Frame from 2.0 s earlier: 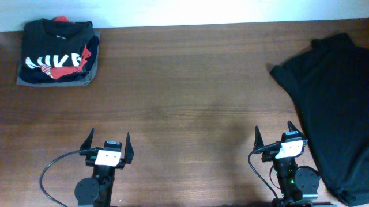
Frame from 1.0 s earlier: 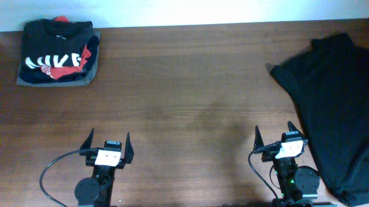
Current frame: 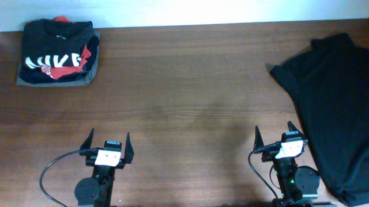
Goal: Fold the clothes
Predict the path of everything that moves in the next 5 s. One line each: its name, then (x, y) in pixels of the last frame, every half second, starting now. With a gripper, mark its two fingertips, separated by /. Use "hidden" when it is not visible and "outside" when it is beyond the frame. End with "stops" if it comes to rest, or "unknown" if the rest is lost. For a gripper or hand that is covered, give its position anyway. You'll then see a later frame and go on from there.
black t-shirt: (340, 109) (340, 109) (340, 109) (340, 109) (340, 109) (340, 109) (340, 109) (337, 108) (314, 103) (266, 97) (226, 101)
robot's right gripper: (258, 126)/(288, 122) (247, 130)/(276, 120) (260, 119)/(295, 109) (275, 56)/(308, 49) (273, 65)/(298, 62) (272, 69)/(296, 66) (274, 77)/(290, 74) (278, 73)/(278, 73) (244, 49)/(244, 49) (192, 55)/(192, 55) (138, 87)/(139, 87)

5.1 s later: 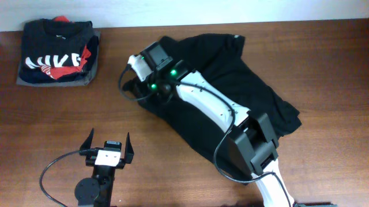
black t-shirt: (221, 102) (215, 106) (207, 111) (203, 111) (201, 111) (201, 111) (201, 111) (201, 111) (203, 110) (211, 106) (222, 101)
robot's right gripper: (134, 92)/(135, 91) (137, 105)/(137, 105) (122, 123)/(127, 119) (149, 95)/(172, 86) (232, 76)/(258, 80) (272, 101)/(299, 104) (269, 113)/(293, 113) (272, 110)/(288, 109) (281, 102)/(287, 102) (293, 79)/(293, 79) (301, 56)/(327, 62)

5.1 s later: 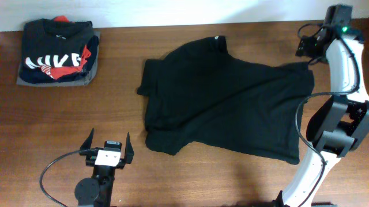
robot's right gripper: (303, 51)/(331, 59) (309, 58)/(338, 71) (335, 59)/(365, 83) (310, 120)/(334, 144) (293, 150)/(311, 175) (281, 156)/(293, 182) (280, 151)/(290, 177) (285, 157)/(288, 164) (287, 159)/(289, 165) stops

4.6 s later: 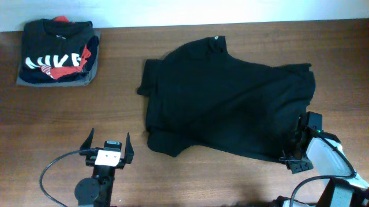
black t-shirt: (227, 102) (227, 102) (227, 102) (227, 102) (227, 102) (227, 102) (228, 101) (230, 97) (234, 91) (236, 88) (236, 88)
robot's left gripper: (92, 130)/(125, 133) (88, 125)/(123, 127) (103, 102)/(133, 109) (135, 132)/(156, 128) (139, 144)/(162, 139) (145, 141)/(161, 137) (156, 131)/(156, 131) (154, 117)/(154, 117) (156, 90)/(156, 90) (158, 81)/(158, 81) (162, 79)/(162, 79)
robot's right gripper: (287, 160)/(290, 165) (287, 160)/(290, 165) (288, 160)/(290, 166) (287, 160)/(290, 166) (287, 160)/(290, 166) (287, 161)/(290, 167) (290, 167)/(290, 167) (301, 157)/(302, 157) (302, 148)/(302, 149) (304, 138)/(304, 139) (304, 126)/(305, 126)

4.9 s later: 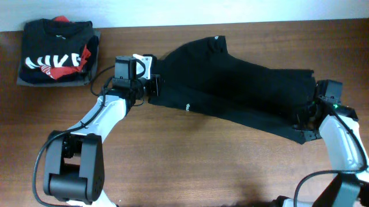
robot's left gripper: (162, 80)/(162, 80) (158, 80)/(164, 80) (150, 76)/(160, 76) (151, 92)/(161, 91) (157, 92)/(166, 93) (158, 88)/(166, 90) (169, 88)/(169, 88) (170, 67)/(170, 67) (157, 71)/(176, 74) (144, 77)/(166, 78) (139, 88)/(158, 87)
robot's right gripper: (305, 126)/(305, 126) (299, 124)/(303, 136) (299, 108)/(313, 132) (291, 104)/(310, 126) (290, 105)/(308, 127) (289, 105)/(308, 127) (289, 105)/(308, 127) (288, 105)/(307, 127) (284, 104)/(302, 126) (248, 111)/(273, 119) (228, 114)/(253, 110)

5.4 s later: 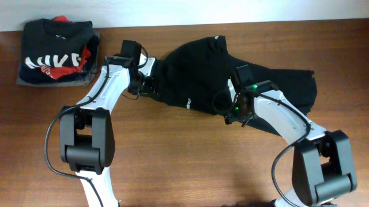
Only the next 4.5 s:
black t-shirt: (232, 88) (232, 88) (232, 88) (221, 89) (215, 89) (210, 89) stops
robot's left gripper: (148, 91)/(162, 91) (149, 96)/(162, 96) (143, 95)/(156, 96) (127, 96)/(141, 95) (119, 96)/(133, 95) (116, 97)/(131, 96) stops
robot's right gripper: (227, 117)/(245, 113) (230, 115)/(249, 110) (235, 111)/(253, 106) (244, 107)/(260, 104) (261, 96)/(263, 96) (259, 104)/(277, 102) (261, 125)/(279, 123) (263, 131)/(281, 128) (262, 129)/(279, 127) (274, 123)/(277, 123)

